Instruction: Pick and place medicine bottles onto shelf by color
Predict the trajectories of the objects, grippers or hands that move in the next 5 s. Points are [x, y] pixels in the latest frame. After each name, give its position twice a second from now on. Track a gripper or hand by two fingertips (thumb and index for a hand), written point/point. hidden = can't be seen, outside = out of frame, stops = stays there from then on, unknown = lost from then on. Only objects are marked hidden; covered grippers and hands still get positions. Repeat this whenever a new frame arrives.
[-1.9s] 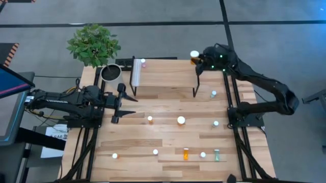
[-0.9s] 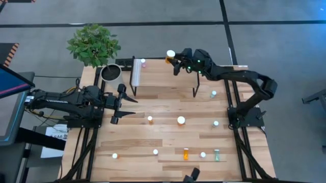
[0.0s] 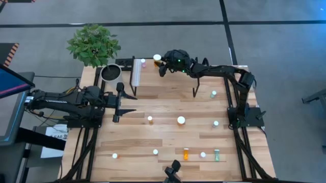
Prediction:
human hand: outside outside [177, 174]/[173, 179] [178, 175]/[174, 179] [181, 176]/[176, 180] [183, 177]/[179, 181] outside outside outside outside outside
robot's left gripper: [137, 100]/[136, 109] [137, 100]/[136, 109] [137, 100]/[136, 109] [137, 100]/[136, 109] [137, 100]/[136, 109] [137, 100]/[136, 109] [137, 100]/[136, 110] [143, 102]/[142, 112] [149, 108]/[148, 116] [150, 112]/[150, 119] [151, 111]/[150, 119]
robot's right gripper: [155, 62]/[158, 58] [156, 64]/[159, 60] [156, 65]/[160, 60] [156, 66]/[160, 61] [157, 66]/[162, 61] [162, 67]/[167, 62] [165, 84]/[170, 77] [170, 108]/[175, 100] [171, 121]/[175, 112] [175, 127]/[178, 117] [176, 131]/[177, 121]

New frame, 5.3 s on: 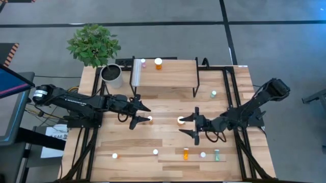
robot's left gripper: [150, 112]/[150, 119] [150, 110]/[149, 118] [151, 115]/[150, 123] [150, 115]/[150, 123] [153, 116]/[152, 124] [154, 117]/[153, 125] [155, 117]/[154, 125] [156, 116]/[155, 124] [157, 115]/[156, 124] [156, 113]/[155, 122] [154, 113]/[153, 121]

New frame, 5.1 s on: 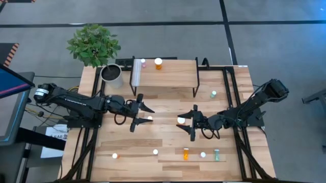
robot's left gripper: [154, 113]/[153, 120] [154, 113]/[153, 120] [154, 113]/[153, 120] [154, 113]/[153, 120] [154, 113]/[153, 120] [155, 113]/[153, 120] [153, 112]/[152, 119] [146, 106]/[144, 114] [144, 106]/[143, 114] [138, 103]/[138, 110] [139, 107]/[138, 114]
robot's right gripper: [176, 125]/[178, 116] [176, 125]/[178, 116] [176, 125]/[178, 116] [176, 125]/[178, 116] [176, 125]/[178, 116] [176, 125]/[178, 116] [176, 125]/[178, 116] [175, 125]/[177, 117] [175, 125]/[178, 116] [181, 133]/[184, 126] [187, 139]/[191, 132]

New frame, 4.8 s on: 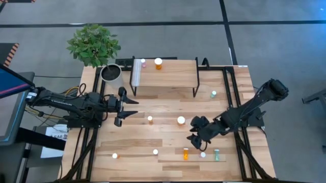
robot's left gripper: [139, 104]/[138, 111] [143, 117]/[141, 124] [151, 134]/[147, 143] [156, 145]/[152, 154] [157, 146]/[153, 155] stops
robot's right gripper: [187, 138]/[190, 131] [186, 138]/[189, 130] [180, 133]/[181, 126] [179, 127]/[179, 120] stops

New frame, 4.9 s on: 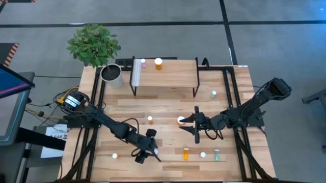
small pink pill bottle: [155, 152] [155, 152] [151, 124] [147, 96] [144, 73] stops
robot's left gripper: [157, 148]/[154, 155] [157, 149]/[154, 154] [157, 145]/[156, 148] [146, 86]/[147, 90] [143, 71]/[145, 74] [142, 69]/[144, 72] [141, 69]/[144, 73] [138, 66]/[141, 71] [130, 82]/[131, 90] [132, 101]/[131, 109] [137, 102]/[137, 109]
robot's right gripper: [179, 127]/[180, 121] [179, 127]/[180, 121] [179, 127]/[180, 121] [179, 127]/[180, 121] [179, 127]/[180, 121] [179, 127]/[180, 121] [179, 127]/[180, 121] [179, 127]/[180, 121] [179, 132]/[179, 126] [192, 144]/[193, 139] [202, 161]/[204, 156]

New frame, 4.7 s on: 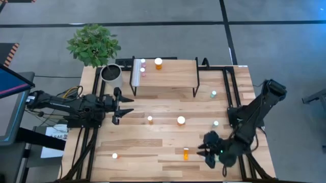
small pink pill bottle: [203, 155] [196, 147] [192, 143] [190, 141] [186, 138] [181, 135] [166, 123] stops
robot's left gripper: [134, 101]/[134, 109] [139, 102]/[139, 110] [140, 103]/[140, 111] [140, 104]/[140, 112] [140, 104]/[140, 112] [140, 103]/[140, 111] [149, 105]/[147, 114] [160, 109]/[158, 121] [162, 115]/[159, 124] [165, 116]/[163, 125] [166, 117]/[164, 123]
robot's right gripper: [196, 153]/[198, 147] [201, 161]/[204, 156] [199, 151]/[202, 146] [188, 141]/[192, 137] [189, 144]/[192, 141] [182, 141]/[183, 138] [165, 125]/[166, 121] stops

